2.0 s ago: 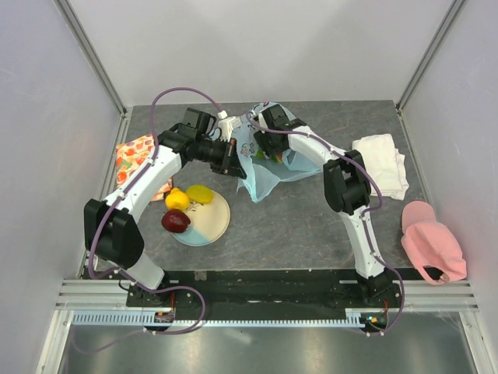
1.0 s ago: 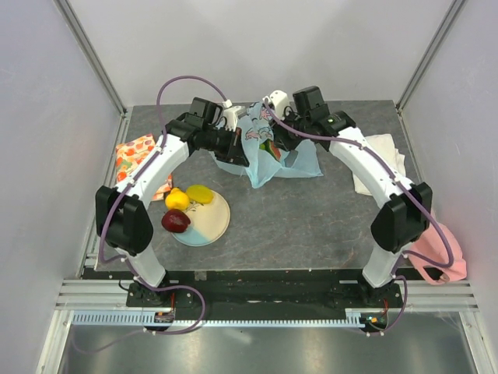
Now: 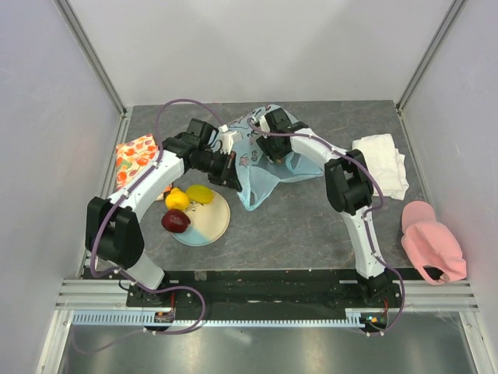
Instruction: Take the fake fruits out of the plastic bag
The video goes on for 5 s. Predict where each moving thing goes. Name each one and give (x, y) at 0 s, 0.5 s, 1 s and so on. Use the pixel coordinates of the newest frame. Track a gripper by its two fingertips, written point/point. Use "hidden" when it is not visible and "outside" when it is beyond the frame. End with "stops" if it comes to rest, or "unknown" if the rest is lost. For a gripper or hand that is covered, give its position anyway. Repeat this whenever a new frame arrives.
light blue plastic bag: (272, 154) (272, 154) (273, 153) (272, 160) (270, 160) (271, 157) (274, 152) (265, 142) (268, 151) stops
watermelon slice: (273, 153) (272, 149) (272, 149) (271, 150) (269, 149) hidden (285, 154) (283, 167) (220, 206) (209, 218) (207, 220)
bunch of small brown fruits: hidden hidden hidden hidden hidden hidden hidden (278, 146) hidden (281, 165) (281, 165)
robot's left gripper: (241, 189)/(241, 189) (244, 186)/(244, 186) (244, 180)/(244, 180) (242, 192)/(242, 192) (244, 195)/(244, 195) (245, 195)/(245, 195) (248, 184)/(248, 184) (236, 149)/(253, 158) (193, 137)/(213, 147) (180, 150)/(200, 157) (180, 157)/(200, 162)
robot's right gripper: (270, 161)/(280, 155) (277, 154)/(277, 154) (274, 156)/(279, 152) (266, 161)/(278, 152) (268, 155)/(275, 150) (276, 153)/(276, 153) (291, 171)/(291, 171) (304, 177)/(304, 177) (245, 206)/(245, 206) (229, 222)/(229, 222) (231, 221)/(223, 214)

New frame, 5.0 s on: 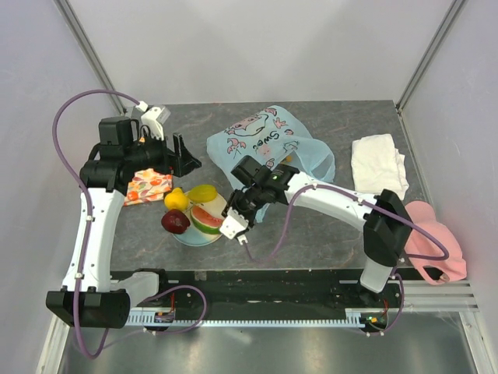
watermelon slice: (207, 220) (209, 220) (209, 220) (208, 221) (210, 231) (210, 239) (206, 241) (201, 237) (200, 235) (201, 235) (205, 231)
robot's right gripper: (231, 221)/(223, 214) (211, 221)/(211, 206) (210, 232)/(218, 212) (215, 229)/(220, 218) (233, 235)/(233, 221) (229, 239)/(218, 228) (227, 239)/(215, 230) (221, 231)/(210, 222) (222, 232)/(210, 221) (228, 233)/(213, 216) (240, 205)/(237, 178)

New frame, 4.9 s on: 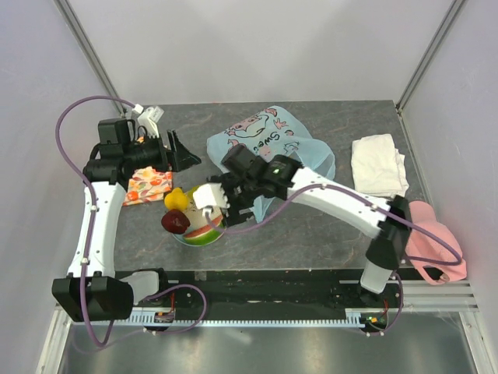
light blue plastic bag: (268, 152) (270, 152) (272, 152) (276, 151) (270, 151) (264, 157) (263, 156) (262, 152) (262, 150) (269, 156) (271, 167)
bunch of small brown fruits: hidden hidden (281, 165) (279, 165) (269, 164) (262, 168) (260, 169) (262, 166) (265, 162) hidden (269, 180)
robot's left gripper: (184, 159)/(200, 159) (223, 186)/(237, 187) (243, 209)/(259, 210) (260, 194)/(260, 194) (221, 152)/(221, 152) (227, 174)/(227, 174) (229, 168)/(229, 168) (231, 159)/(231, 159) (228, 176)/(228, 176) (239, 190)/(239, 190) (238, 194)/(238, 194)
robot's right gripper: (233, 218)/(223, 192) (286, 167)/(299, 155) (287, 162)/(303, 156) (282, 165)/(300, 159) (277, 163)/(292, 159) (252, 157)/(262, 152) (252, 160)/(262, 154) (248, 175)/(252, 172) (252, 143)/(264, 140) (324, 150)/(341, 149) (296, 181)/(314, 172)

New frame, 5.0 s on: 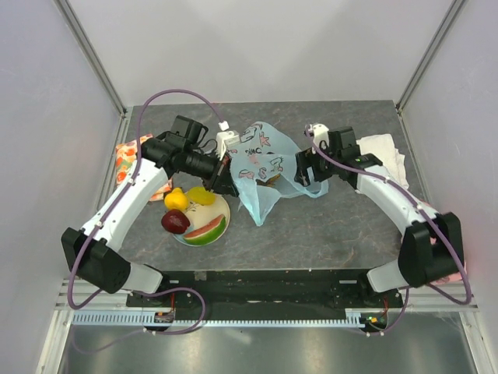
light blue plastic bag: (272, 167) (262, 168) (261, 167) (288, 175) (306, 180) (310, 180) (304, 177) (297, 165) (287, 155) (281, 152) (298, 155)
yellow-orange oval fruit: hidden hidden hidden hidden (312, 174) hidden hidden (303, 159) (294, 146) (287, 138) (302, 139)
green starfruit: hidden hidden hidden hidden (288, 187) (290, 184) (290, 178) (290, 169) hidden hidden hidden
bunch of small brown fruits: (269, 180) (268, 180) (270, 174) (294, 185) (305, 192) (304, 194) (304, 192) (307, 178) (298, 159) (289, 152) (302, 159)
robot's left gripper: (238, 194)/(238, 194) (236, 192)/(236, 192) (238, 186)/(238, 186) (251, 167)/(251, 167) (255, 206)/(255, 206) (263, 192)/(263, 192) (262, 181)/(262, 181) (263, 173)/(263, 173) (263, 174)/(263, 174) (263, 183)/(263, 183) (262, 176)/(262, 176)
robot's right gripper: (295, 179)/(313, 170) (302, 196)/(317, 184) (309, 180)/(309, 180) (355, 126)/(355, 126) (339, 168)/(355, 158) (302, 187)/(305, 180) (302, 184)/(310, 175) (294, 164)/(314, 161) (284, 153)/(304, 154) (273, 142)/(285, 143) (297, 150)/(308, 149)

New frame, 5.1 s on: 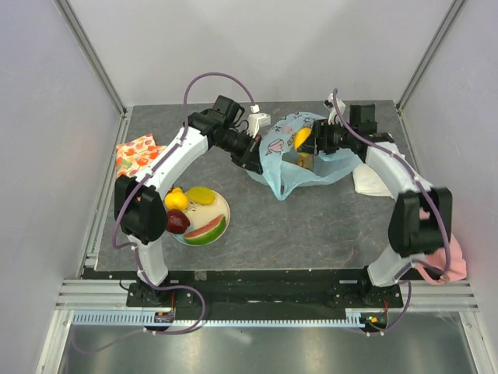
light blue plastic bag: (300, 156) (303, 154) (306, 153) (306, 153) (306, 153) (306, 153) (305, 155) (297, 166) (284, 174) (281, 174) (279, 173)
yellow-orange oval fruit: (304, 139) (284, 140) (214, 184) (197, 206) (201, 215) stops
bunch of small brown fruits: (304, 160) (307, 162) hidden (307, 162) hidden (307, 162) (304, 165) (292, 176) stops
robot's left gripper: (263, 173)/(263, 173) (239, 147)/(252, 156) (193, 126)/(212, 137) (183, 137)/(203, 146) (189, 135)/(206, 143) (237, 164)/(254, 173) (257, 165)/(268, 167) (247, 191)/(247, 191) (243, 201)/(243, 201) (245, 195)/(245, 195) (245, 195)/(245, 195)
robot's right gripper: (298, 150)/(309, 147) (282, 155)/(288, 143) (219, 197)/(220, 185) (203, 219)/(206, 205) (213, 195)/(218, 178) (289, 150)/(304, 136) (299, 157)/(313, 150) (287, 192)/(298, 184) (276, 169)/(288, 163) (262, 163)/(277, 160) (265, 168)/(282, 168)

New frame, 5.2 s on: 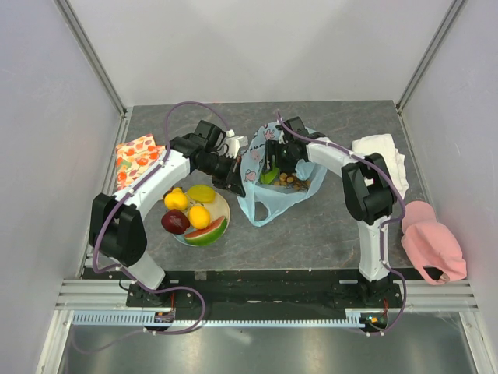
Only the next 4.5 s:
light blue plastic bag: (279, 173) (288, 166) (301, 161) (303, 171) (308, 175) (306, 176) (306, 176) stops
green starfruit: (270, 174) (284, 158) (285, 146) (243, 174) (222, 204) (216, 208) (219, 206) stops
bunch of small brown fruits: (292, 181) (295, 178) (301, 173) (303, 171) hidden hidden hidden hidden hidden hidden
robot's left gripper: (245, 195)/(245, 195) (247, 189)/(247, 189) (246, 147)/(261, 153) (206, 123)/(226, 132) (189, 136)/(209, 142) (189, 136)/(208, 142) (190, 136)/(208, 142) (198, 152)/(215, 153) (223, 178)/(241, 176) (248, 172)/(248, 172)
robot's right gripper: (264, 172)/(281, 173) (272, 163)/(280, 163) (295, 137)/(303, 134) (235, 188)/(237, 181) (224, 210)/(224, 202) (218, 216)/(219, 205) (216, 216)/(219, 197) (261, 186)/(266, 163) (283, 223)/(288, 204) (287, 212)/(296, 194)

